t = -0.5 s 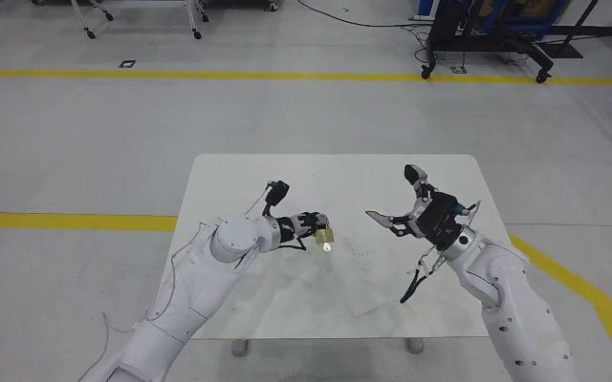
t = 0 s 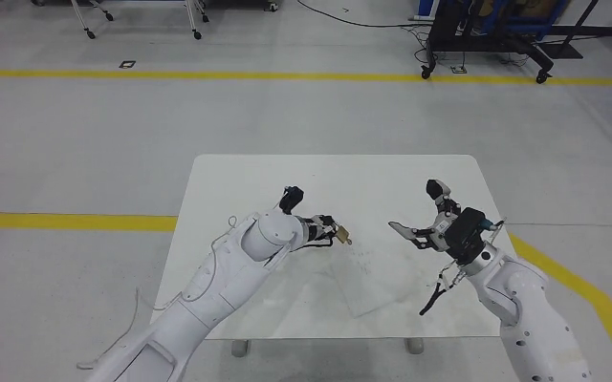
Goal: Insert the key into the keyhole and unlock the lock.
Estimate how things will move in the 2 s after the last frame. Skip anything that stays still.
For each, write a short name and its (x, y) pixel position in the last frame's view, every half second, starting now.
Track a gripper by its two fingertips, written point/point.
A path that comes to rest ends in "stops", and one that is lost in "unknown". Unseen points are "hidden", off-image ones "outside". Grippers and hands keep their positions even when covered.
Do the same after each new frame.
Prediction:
robot's left gripper: (337, 224)/(338, 224) (346, 222)/(347, 222) (344, 221)/(349, 217) (323, 217)/(348, 185) (296, 173)/(330, 158)
robot's right gripper: (387, 227)/(431, 180) (388, 228)/(428, 182) (387, 229)/(426, 182) (386, 229)/(426, 181) (416, 207)/(457, 170)

